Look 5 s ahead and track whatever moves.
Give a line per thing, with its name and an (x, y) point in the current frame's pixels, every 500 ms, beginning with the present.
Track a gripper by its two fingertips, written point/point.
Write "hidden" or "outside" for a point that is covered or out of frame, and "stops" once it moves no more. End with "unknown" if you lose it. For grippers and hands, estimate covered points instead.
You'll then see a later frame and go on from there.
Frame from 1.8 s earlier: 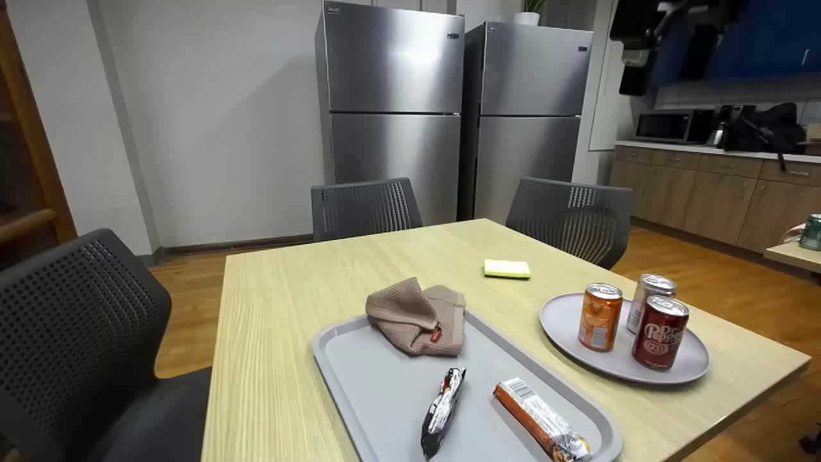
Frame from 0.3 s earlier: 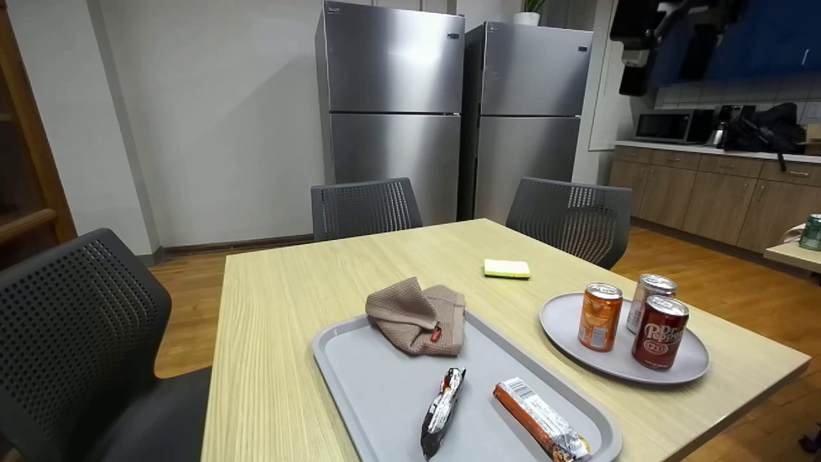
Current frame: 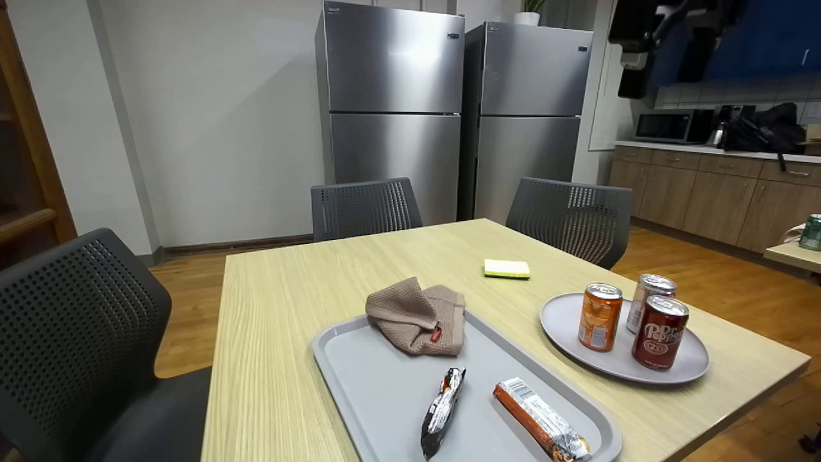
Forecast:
gripper: (683, 79)/(634, 96) (650, 108)/(603, 120) (608, 148)/(552, 160) (574, 200)/(507, 214) (550, 237)/(478, 251) (548, 236)/(476, 249) (542, 255)/(461, 265) (532, 310)/(441, 313) (513, 336)/(429, 341) (503, 361)/(428, 370) (495, 368)/(423, 377)

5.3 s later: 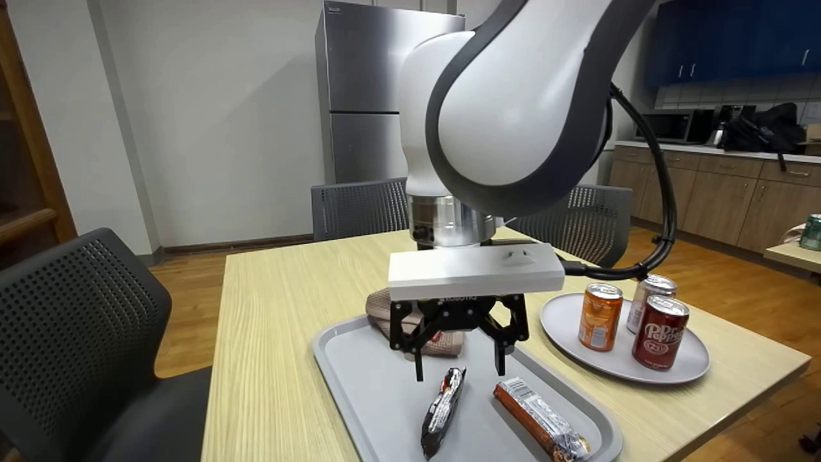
dark-wrapped snack bar: (443, 411) (443, 411) (443, 411) (442, 411) (441, 411) (437, 409) (423, 402) (381, 386) (335, 375) (303, 397) (296, 416)
gripper: (495, 368)/(423, 376) (485, 374)/(416, 377) (481, 402)/(413, 402) (476, 420)/(408, 418) (459, 431)/(427, 430) (449, 430)/(430, 429) (435, 419)/(416, 420) (392, 398)/(373, 401) (346, 388)/(326, 392) (315, 411)/(295, 418) (311, 427)/(286, 438)

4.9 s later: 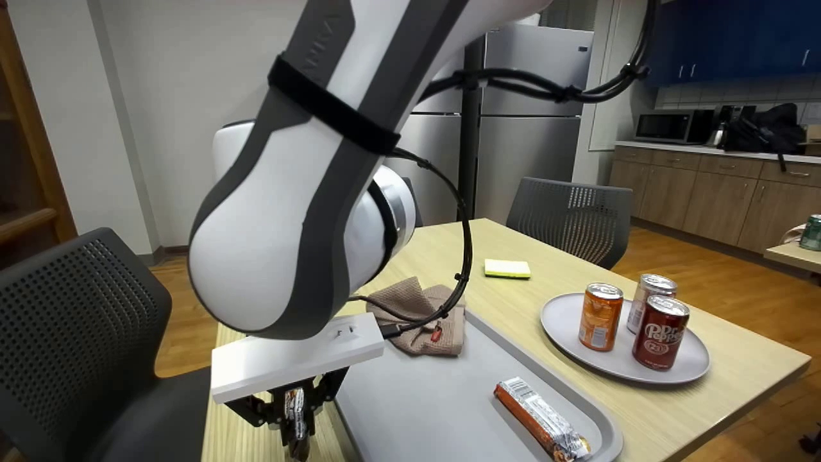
gripper: (309, 428)/(288, 437) (325, 408)/(264, 432) (347, 373)/(277, 399) (384, 369)/(317, 394) (436, 359)/(377, 386) (476, 371)/(420, 401) (510, 374)/(455, 403) (538, 362)/(488, 389) (538, 367)/(488, 394) (552, 379)/(505, 410) (558, 396)/(514, 429)

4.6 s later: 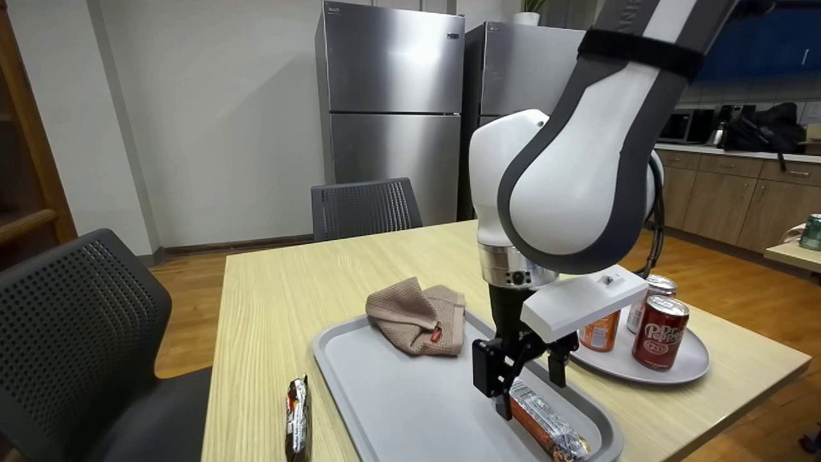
orange and silver snack bar: (539, 418) (541, 418) (544, 418) (542, 418) (518, 409) (468, 407) (414, 406) (366, 410) (345, 433) (328, 452) (330, 456)
gripper: (554, 383)/(508, 414) (558, 397)/(514, 430) (549, 409)/(528, 425) (548, 410)/(529, 424) (523, 401)/(502, 414) (474, 387)/(450, 400) (418, 380)/(391, 393) (371, 401)/(341, 416) (339, 430)/(307, 447) (342, 451)/outside (347, 455)/outside

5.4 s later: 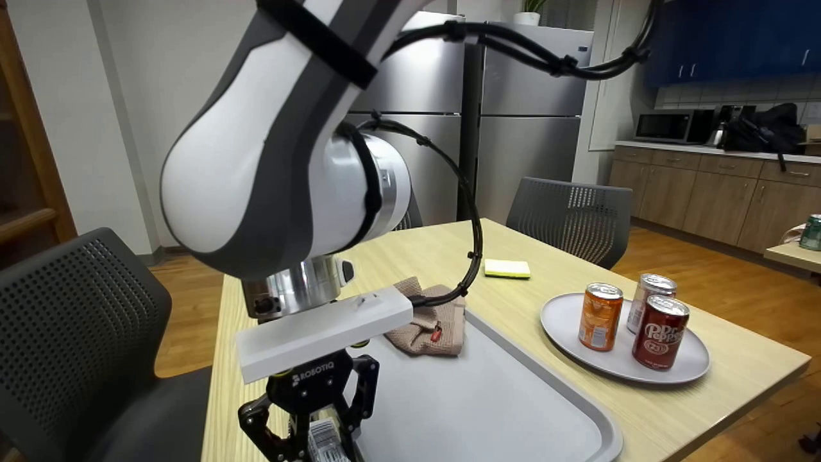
gripper: (349, 461)/outside outside (352, 457)/outside outside outside (379, 448)/outside (395, 392)/(322, 416) (424, 351)/(359, 358) (459, 332)/(400, 331) (471, 327)/(415, 322) (471, 327)/(415, 322)

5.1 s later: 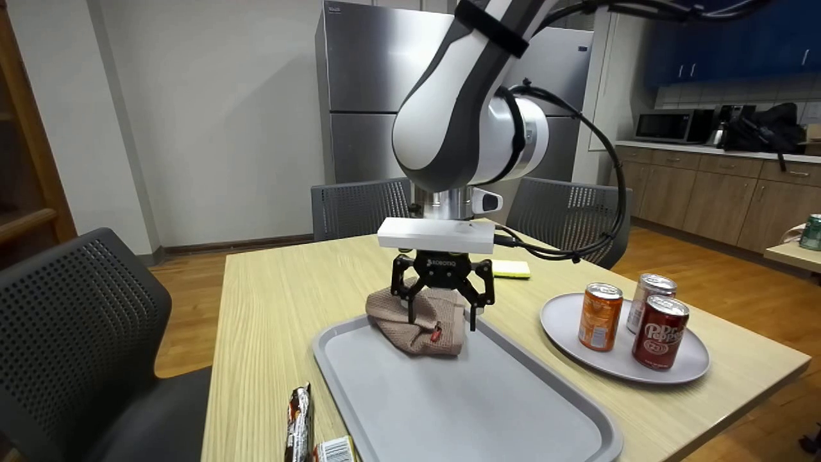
gripper: (471, 327)/(415, 322) (475, 327)/(420, 322) (471, 308)/(419, 300) (450, 300)/(402, 293) (435, 293)/(389, 282) (438, 294)/(394, 282) (441, 315)/(398, 304) (445, 328)/(401, 317) (448, 333)/(405, 323) (441, 334)/(409, 326) (426, 333)/(418, 330)

